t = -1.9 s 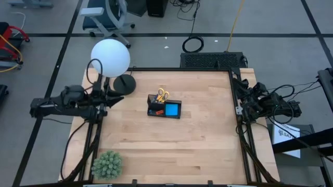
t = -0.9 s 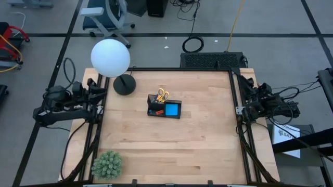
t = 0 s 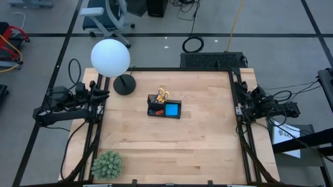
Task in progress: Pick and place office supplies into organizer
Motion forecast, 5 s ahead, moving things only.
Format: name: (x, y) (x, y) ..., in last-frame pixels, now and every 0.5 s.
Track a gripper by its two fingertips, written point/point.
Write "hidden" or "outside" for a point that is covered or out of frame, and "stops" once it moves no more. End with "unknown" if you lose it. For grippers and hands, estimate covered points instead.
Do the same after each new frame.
robot's left gripper: (111, 92)/(111, 96) (111, 92)/(111, 96) (112, 93)/(112, 97) (112, 92)/(113, 97) (121, 96)/(121, 100) (125, 99)/(124, 104) (128, 102)/(127, 106) (128, 102)/(128, 106) (131, 104)/(130, 108) stops
robot's right gripper: (233, 88)/(232, 84) (222, 95)/(221, 91) (215, 99)/(216, 94) (211, 103)/(212, 98) (211, 103)/(212, 98) (211, 103)/(212, 98) (208, 106)/(209, 101) (208, 114)/(208, 108) stops

